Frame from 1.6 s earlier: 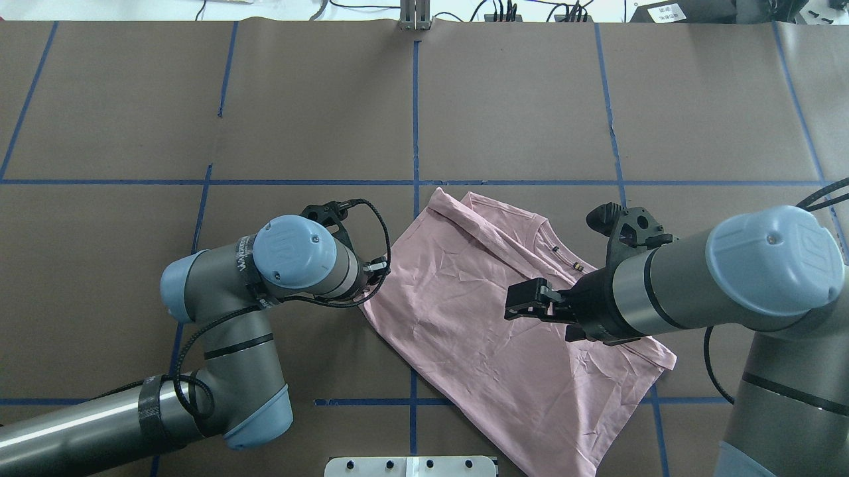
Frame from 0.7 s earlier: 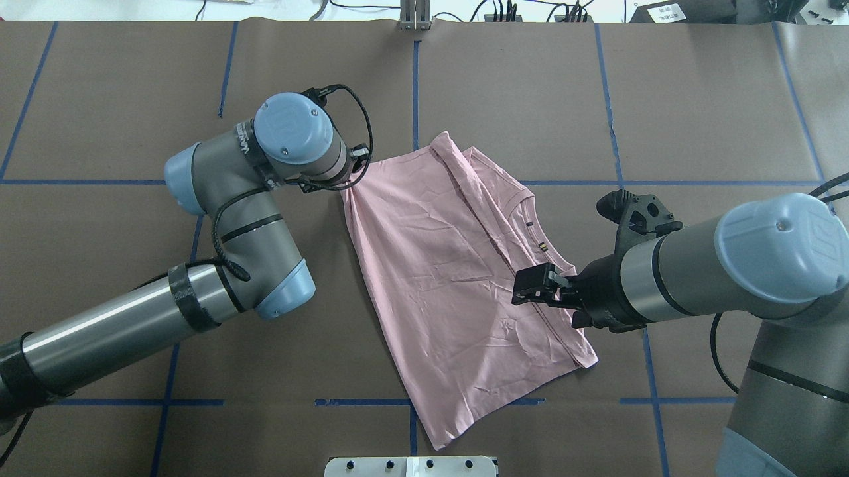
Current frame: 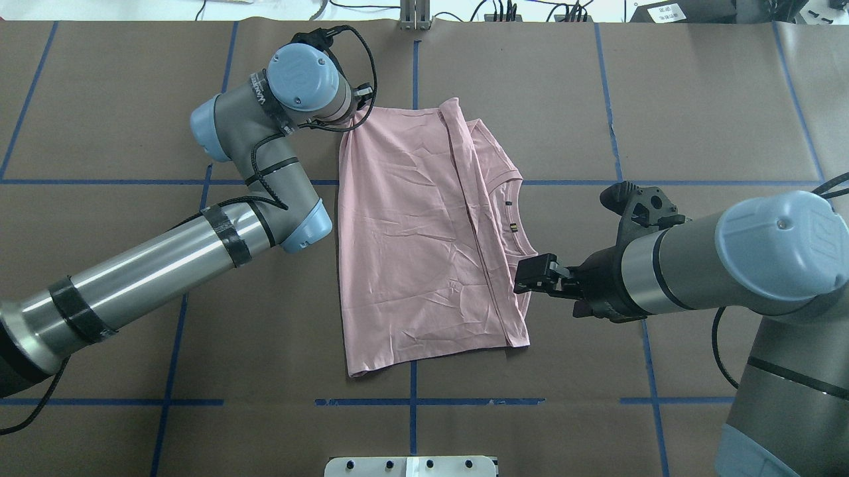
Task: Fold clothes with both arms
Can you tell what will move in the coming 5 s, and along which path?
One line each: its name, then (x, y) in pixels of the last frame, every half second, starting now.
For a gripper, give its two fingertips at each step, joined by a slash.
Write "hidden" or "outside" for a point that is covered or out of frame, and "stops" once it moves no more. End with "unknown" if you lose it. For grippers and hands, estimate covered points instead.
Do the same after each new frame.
robot's left gripper: (349, 113)/(349, 113) (342, 97)/(354, 91) (314, 143)/(356, 122) (306, 261)/(350, 233) (319, 350)/(363, 320) (321, 363)/(364, 333) (325, 363)/(366, 334) (341, 354)/(358, 343) (353, 346)/(355, 345) (354, 337)/(355, 336) (353, 334)/(354, 333)
robot's right gripper: (517, 288)/(571, 309) (517, 276)/(569, 296) (508, 258)/(560, 277) (503, 262)/(555, 276) (497, 262)/(550, 276) (496, 261)/(549, 275) (496, 260)/(549, 274) (496, 260)/(549, 273) (494, 261)/(547, 276) (467, 275)/(514, 299) (474, 286)/(520, 310)

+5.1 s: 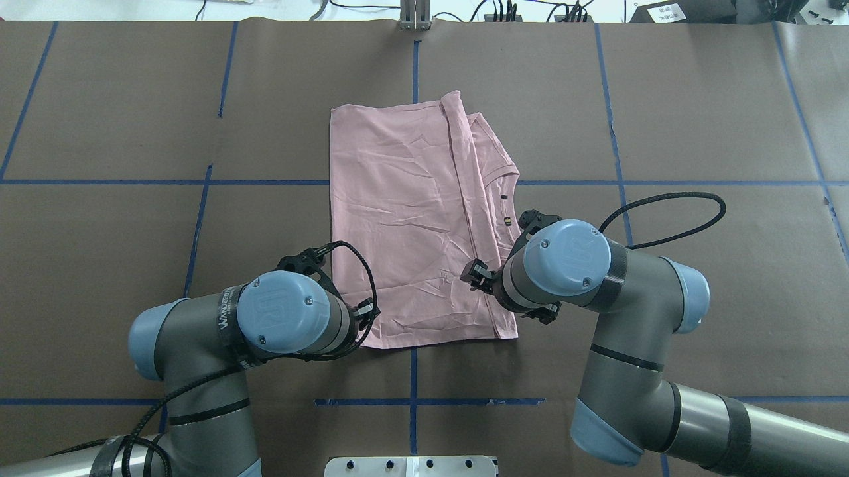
pink shirt: (418, 223) (418, 223) (418, 223) (418, 223) (418, 223) (417, 223) (413, 247) (411, 253) (410, 247) (410, 241) (412, 224)
robot's left gripper: (353, 333)/(354, 332) (353, 332)/(354, 331) (353, 332)/(354, 332) (353, 332)/(354, 332) (352, 333)/(353, 333) (353, 334)/(354, 334) (354, 365)/(355, 364) (335, 403)/(337, 402) (324, 355)/(325, 354) (326, 320)/(327, 320) (322, 271)/(323, 270)
robot's right gripper: (475, 288)/(520, 312) (478, 298)/(523, 320) (480, 302)/(523, 323) (485, 306)/(513, 319) (489, 310)/(492, 311) (482, 304)/(485, 305) (482, 315)/(485, 317) (481, 349)/(484, 350) (485, 316)/(488, 317) (480, 267)/(483, 269) (471, 224)/(473, 225)

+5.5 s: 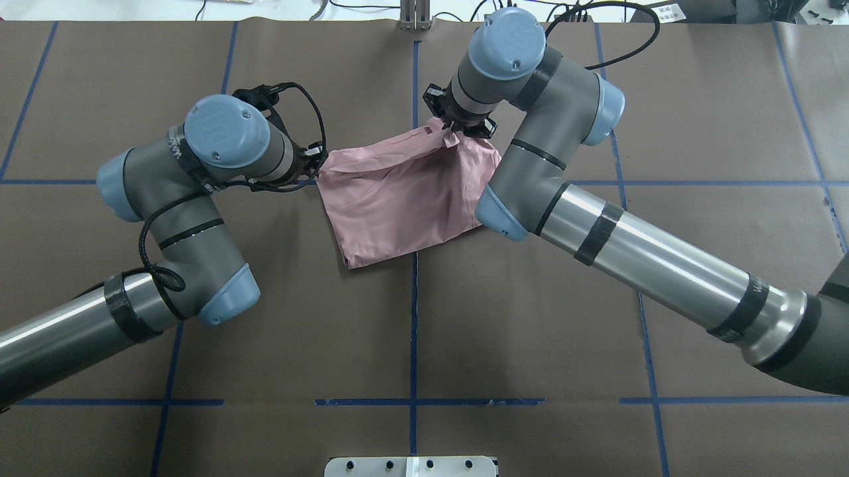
robot's left gripper: (298, 175)/(306, 172) (257, 148)/(302, 131) (215, 110)/(264, 97) (62, 20)/(123, 27) outside outside outside outside stops
robot's right gripper: (446, 126)/(451, 129) (463, 79)/(494, 96) (536, 40)/(582, 53) (697, 40)/(747, 44) (846, 115)/outside outside outside outside outside stops

